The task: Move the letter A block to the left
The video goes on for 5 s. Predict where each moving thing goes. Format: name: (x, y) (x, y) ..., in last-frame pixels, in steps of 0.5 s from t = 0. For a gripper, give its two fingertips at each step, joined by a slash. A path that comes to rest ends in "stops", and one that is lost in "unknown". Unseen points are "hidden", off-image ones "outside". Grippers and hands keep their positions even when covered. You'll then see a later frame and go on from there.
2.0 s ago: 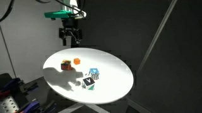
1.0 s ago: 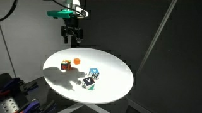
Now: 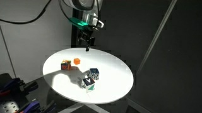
gripper: (87, 51)/(80, 45) (90, 56)/(83, 50) (93, 62)/(86, 56) (94, 66)/(88, 60) (94, 67)/(87, 61) (95, 68)/(88, 62) (95, 73)/(88, 67) (94, 78)/(87, 71) (94, 81)/(87, 74) (93, 83)/(87, 76) (93, 84)/(87, 77)

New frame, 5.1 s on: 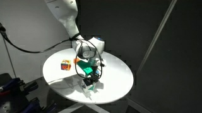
black and white letter A block: (88, 84) (88, 84) (88, 84) (88, 84) (88, 83) (85, 82) (82, 80) (81, 79) (80, 79) (81, 76) (80, 71)
gripper: (93, 84)/(87, 77) (93, 85)/(87, 78) (92, 84)/(88, 80) (91, 82)/(90, 81) (91, 80)/(90, 79) (88, 77)/(86, 76) (83, 75)/(81, 75) (81, 74)/(80, 74) (81, 75)/(80, 74) (82, 72)/(80, 72) (82, 67)/(80, 67)

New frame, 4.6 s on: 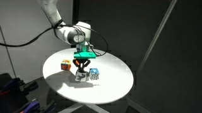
black and white letter A block: (81, 76) (80, 70) (77, 68) (74, 67) (72, 70) (72, 73) stops
gripper: (82, 71)/(80, 71) (81, 66)/(80, 66) (77, 62)/(75, 63) (74, 63)/(72, 64) (72, 67)/(71, 68) (73, 68)/(69, 70) (78, 66)/(68, 69) (82, 63)/(72, 65) (85, 63)/(74, 63) (83, 63)/(72, 62) (83, 63)/(72, 62)

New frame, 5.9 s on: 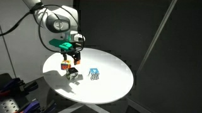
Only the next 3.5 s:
gripper: (75, 65)/(66, 61) (71, 60)/(61, 55) (69, 56)/(59, 51) (68, 55)/(59, 49) (67, 55)/(57, 49) (67, 51)/(57, 45) (59, 47)/(49, 40) (56, 44)/(46, 37)

